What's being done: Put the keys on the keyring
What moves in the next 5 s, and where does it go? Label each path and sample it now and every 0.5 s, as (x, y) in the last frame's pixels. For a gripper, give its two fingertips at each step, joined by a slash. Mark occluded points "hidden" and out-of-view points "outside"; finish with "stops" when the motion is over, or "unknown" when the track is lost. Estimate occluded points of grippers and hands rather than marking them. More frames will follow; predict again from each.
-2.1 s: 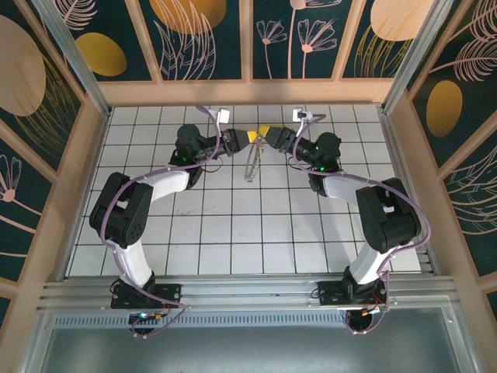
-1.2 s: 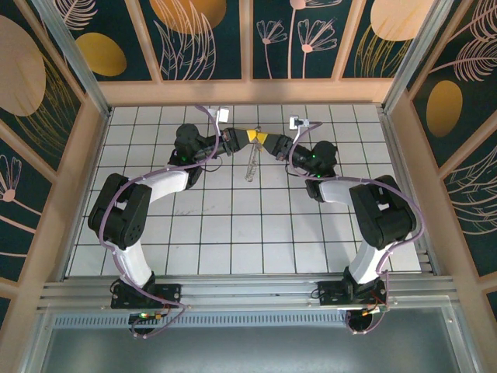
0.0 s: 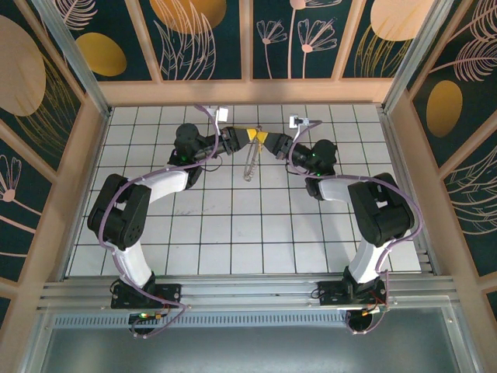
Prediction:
large metal keyring: (252, 155) (257, 151) (259, 145) (256, 148) (254, 148) (253, 148) (253, 148) (254, 147) (254, 147) (255, 150) (255, 152)
key with yellow tag: (259, 148) (262, 143) (265, 135) (262, 138) (262, 138) (261, 138) (260, 137) (259, 136) (259, 136) (259, 138) (260, 140)
robot's left gripper: (254, 131)/(255, 131) (246, 117)/(249, 119) (245, 108)/(250, 112) (250, 117)/(252, 119) (252, 120)/(253, 122) (252, 120)/(254, 122) (249, 115)/(253, 118) (248, 112)/(251, 115) (253, 117)/(256, 120) (256, 120)/(258, 123) (257, 124)/(257, 124)

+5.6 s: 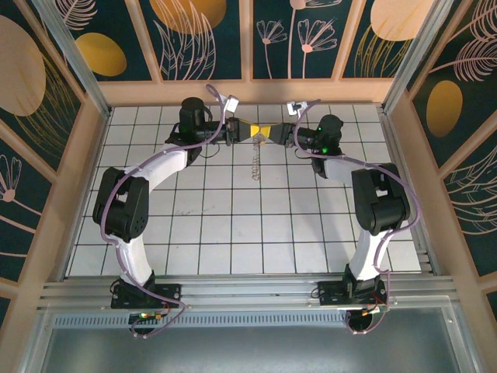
large metal keyring: (256, 155) (256, 156) (256, 156) (255, 155) (254, 153) (253, 152) (251, 152) (249, 153) (248, 153) (248, 152) (244, 148)
key with yellow tag: (262, 142) (262, 144) (262, 146) (261, 146) (259, 145) (258, 145) (256, 144) (254, 142) (252, 141) stops
robot's right gripper: (262, 129)/(262, 129) (263, 130)/(263, 130) (263, 133)/(263, 133) (263, 139)/(264, 138) (265, 141)/(270, 138) (258, 147)/(268, 143) (253, 140)/(262, 136) (254, 143)/(254, 143) (250, 146)/(250, 146) (250, 147)/(250, 147) (247, 145)/(247, 145)

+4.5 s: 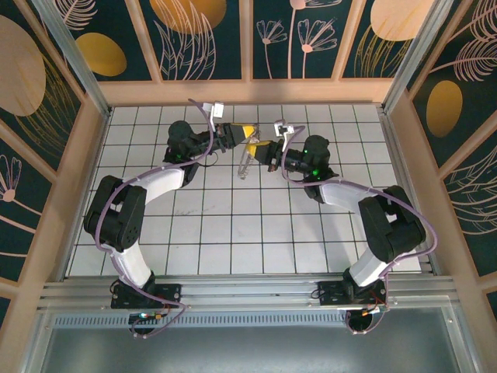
large metal keyring: (248, 152) (244, 148) (251, 150) (251, 147) (252, 148) (254, 150) (252, 152) (255, 148) (256, 151) (257, 154) (258, 158)
key with yellow tag: (252, 141) (250, 140) (256, 141) (258, 141) (259, 140) (262, 141) (261, 141) (260, 140) (262, 142) (263, 145) (265, 148)
robot's right gripper: (250, 147)/(250, 147) (247, 145)/(247, 145) (252, 151)/(253, 149) (277, 140)/(281, 138) (275, 125)/(278, 125) (266, 126)/(268, 126) (262, 123)/(263, 124) (262, 123)/(262, 123) (261, 124)/(262, 125) (276, 131)/(278, 130) (272, 136)/(274, 135)

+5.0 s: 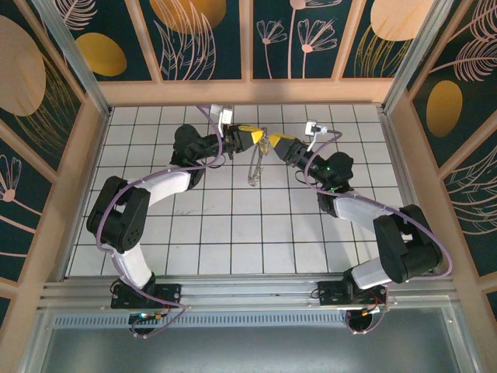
robot's left gripper: (261, 132)/(261, 132) (261, 132)/(261, 132) (261, 133)/(261, 133) (261, 131)/(261, 131) (258, 127)/(261, 131) (254, 116)/(257, 123) (250, 114)/(252, 121) (253, 128)/(254, 132) (254, 130)/(254, 133) (255, 133)/(255, 134) (257, 133)/(258, 134)
robot's right gripper: (272, 136)/(274, 135) (264, 137)/(265, 136) (263, 134)/(264, 133) (264, 132)/(264, 132) (264, 131)/(264, 131) (266, 129)/(266, 129) (260, 131)/(261, 131) stops

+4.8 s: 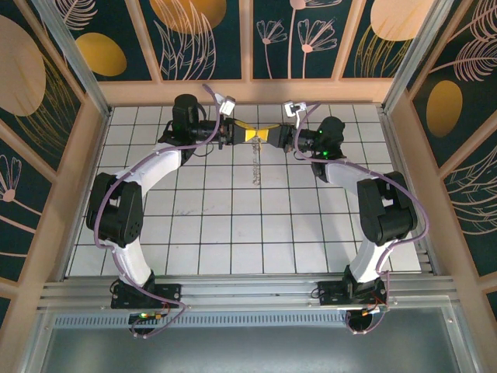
large metal keyring: (256, 159) (256, 161) (259, 161) (261, 160) (261, 157) (257, 158) (252, 159) (253, 151) (251, 148) (248, 146) (252, 151)
key with yellow tag: (259, 147) (259, 146) (262, 148) (263, 149) (265, 148) (263, 146) (258, 149) (256, 145) (254, 141) (252, 138) (259, 141)
robot's right gripper: (259, 132)/(259, 132) (260, 132)/(260, 132) (270, 131)/(270, 130) (274, 140)/(277, 137) (264, 150)/(271, 147) (258, 147)/(265, 143) (258, 150)/(258, 150) (252, 151)/(252, 151) (251, 150)/(252, 150) (249, 145)/(249, 144) (254, 147)/(258, 144)

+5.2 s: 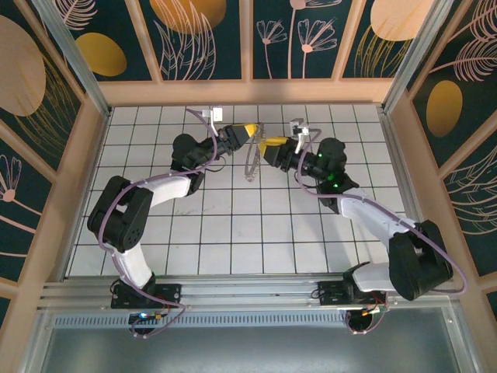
robot's left gripper: (255, 126)/(255, 126) (254, 125)/(254, 125) (254, 125)/(254, 125) (254, 125)/(254, 125) (254, 124)/(254, 124) (253, 125)/(255, 126) (245, 109)/(250, 112) (252, 114)/(255, 117) (254, 116)/(257, 118) (256, 117)/(257, 119) (258, 118)/(259, 120)
robot's right gripper: (261, 145)/(267, 141) (273, 126)/(277, 126) (264, 124)/(266, 125) (259, 123)/(260, 124) (258, 123)/(258, 123) (263, 124)/(263, 124) (271, 115)/(271, 115) (266, 116)/(266, 116) (263, 117)/(263, 117) stops

